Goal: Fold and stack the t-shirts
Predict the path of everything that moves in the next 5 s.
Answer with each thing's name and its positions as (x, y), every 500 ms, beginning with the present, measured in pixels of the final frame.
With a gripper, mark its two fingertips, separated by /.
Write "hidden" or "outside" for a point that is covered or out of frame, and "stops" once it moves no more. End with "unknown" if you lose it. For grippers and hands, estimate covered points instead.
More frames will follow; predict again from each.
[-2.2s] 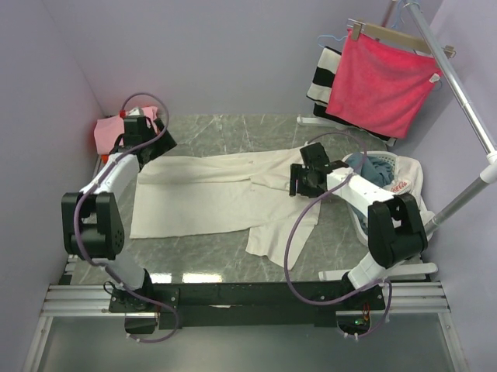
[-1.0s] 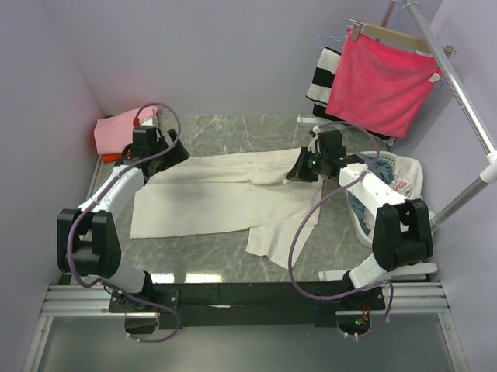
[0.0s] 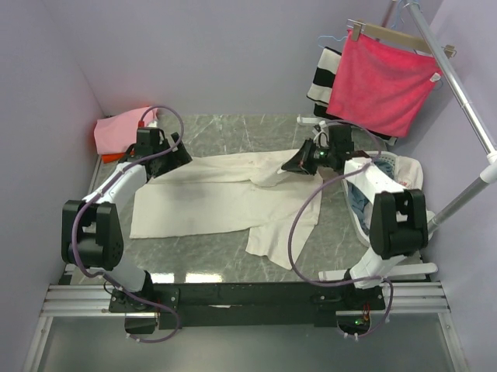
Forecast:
robot's left gripper: (170, 169)/(191, 159) (172, 171)/(193, 161) (172, 171)/(193, 162) (173, 169)/(194, 160) (172, 170)/(193, 161) (172, 172)/(193, 163) (171, 175)/(193, 166) (167, 178)/(189, 170) (157, 173)/(179, 163) (159, 168)/(180, 157) (159, 159)/(179, 149)
robot's right gripper: (282, 168)/(282, 168) (282, 171)/(282, 171) (305, 185)/(314, 189) (299, 167)/(306, 169) (310, 168)/(317, 171) (312, 168)/(319, 171) (316, 163)/(316, 163) (316, 135)/(319, 137) (310, 153)/(322, 157) (287, 173)/(300, 176) (282, 193)/(294, 196)

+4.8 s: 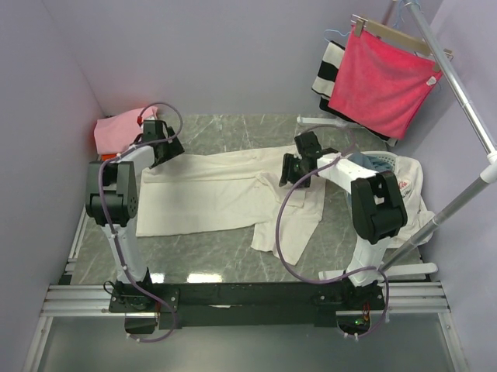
cream t-shirt: (237, 197) (236, 196) (236, 195) (236, 195) (236, 195) (237, 195) (237, 195) (241, 201) (243, 199) (245, 191) (244, 188)
robot's left gripper: (160, 162)/(180, 152) (152, 151)/(172, 141) (147, 142)/(169, 130) (141, 214)/(161, 196) (145, 236)/(162, 215) (148, 237)/(162, 217) (155, 229)/(155, 229) (167, 232)/(167, 232) (165, 227)/(165, 227) (154, 208)/(154, 208) (161, 198)/(161, 198)
robot's right gripper: (281, 185)/(293, 187) (282, 194)/(294, 197) (284, 187)/(299, 189) (289, 233)/(305, 236) (287, 247)/(303, 252) (280, 246)/(286, 247) (289, 247)/(289, 247) (303, 248)/(303, 248) (306, 230)/(306, 230) (315, 198)/(315, 198) (309, 181)/(309, 181)

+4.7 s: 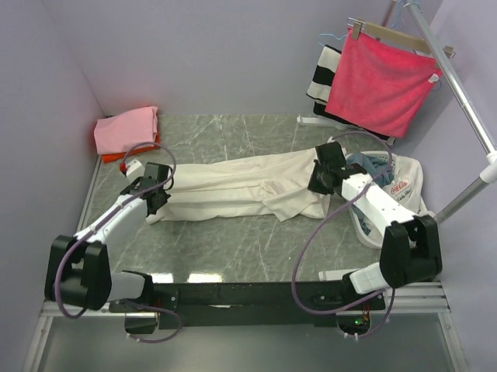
robot's left gripper: (157, 201)/(157, 201) (152, 200)/(168, 192) (142, 194)/(165, 184) (149, 194)/(173, 183) (150, 194)/(174, 183) (151, 196)/(175, 186) (155, 199)/(178, 189) (154, 195)/(178, 185) stops
robot's right gripper: (313, 189)/(313, 189) (305, 173)/(308, 174) (300, 172)/(311, 176) (287, 202)/(297, 207) (286, 202)/(294, 207) (288, 190)/(288, 190) (274, 165)/(281, 169) (280, 159)/(291, 163) (274, 177)/(284, 182) (272, 173)/(272, 173) (253, 173)/(259, 175)

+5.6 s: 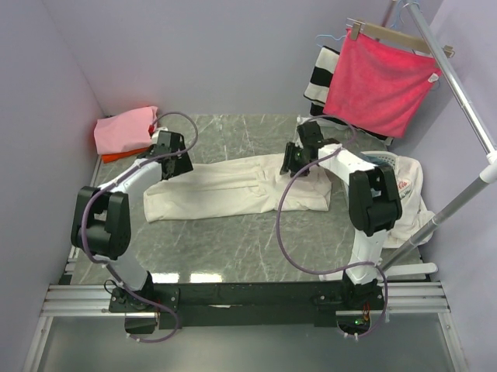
cream t-shirt: (243, 187) (243, 187) (241, 187) (234, 204) (233, 204) (229, 202) (226, 200) (231, 197) (237, 196) stops
robot's left gripper: (161, 177)/(185, 169) (164, 191)/(188, 185) (183, 210)/(208, 207) (195, 232)/(221, 228) (244, 148)/(266, 149) (263, 156)/(279, 158) (236, 135)/(252, 133) (226, 127)/(242, 124) (206, 117)/(223, 113) (199, 141)/(220, 136) (193, 209)/(215, 203)
robot's right gripper: (281, 173)/(290, 176) (292, 182)/(304, 185) (273, 164)/(285, 165) (260, 158)/(274, 159) (289, 154)/(307, 157) (262, 193)/(276, 193) (229, 223)/(242, 221) (231, 237)/(246, 234) (252, 224)/(272, 220) (258, 226)/(277, 221) (263, 266)/(280, 264)

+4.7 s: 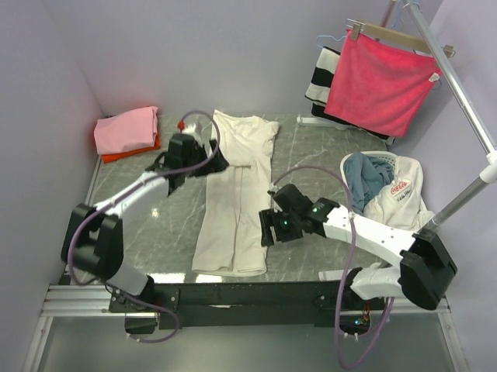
cream t-shirt: (238, 195) (238, 195) (239, 197) (240, 198) (240, 198) (241, 199) (242, 205) stops
robot's left gripper: (205, 168)/(227, 163) (190, 219)/(213, 212) (187, 228)/(209, 220) (187, 229)/(209, 221) (191, 237)/(213, 229) (207, 244)/(224, 237) (211, 258)/(213, 257) (194, 232)/(218, 223) (215, 169)/(237, 164) (235, 146)/(253, 144) (235, 133)/(251, 130)
robot's right gripper: (262, 245)/(280, 240) (259, 267)/(274, 267) (259, 266)/(259, 266) (266, 282)/(284, 281) (262, 244)/(283, 244) (253, 211)/(273, 210) (242, 182)/(260, 180) (243, 154)/(261, 154) (263, 170)/(282, 171) (273, 180)/(292, 181) (266, 212)/(286, 212)

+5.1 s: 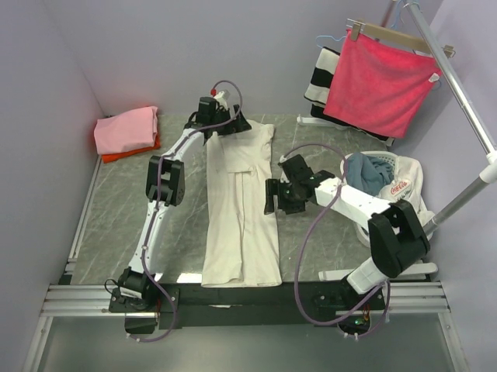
cream t-shirt: (241, 204) (241, 204) (241, 204) (241, 204) (241, 204) (241, 204) (241, 203) (240, 194) (241, 181) (240, 177) (240, 174)
robot's left gripper: (235, 131)/(250, 128) (225, 119)/(242, 117) (211, 175)/(232, 175) (205, 253)/(228, 247) (202, 283)/(227, 276) (207, 282)/(213, 280) (208, 280)/(208, 280) (213, 258)/(213, 258) (210, 218)/(210, 218) (212, 195)/(212, 195) (204, 190)/(227, 185)
robot's right gripper: (266, 212)/(285, 212) (276, 211)/(298, 213) (279, 239)/(298, 240) (275, 266)/(293, 266) (272, 273)/(287, 273) (272, 278)/(279, 278) (274, 273)/(274, 273) (264, 249)/(264, 249) (267, 219)/(267, 219) (262, 197)/(262, 197) (267, 189)/(277, 189)

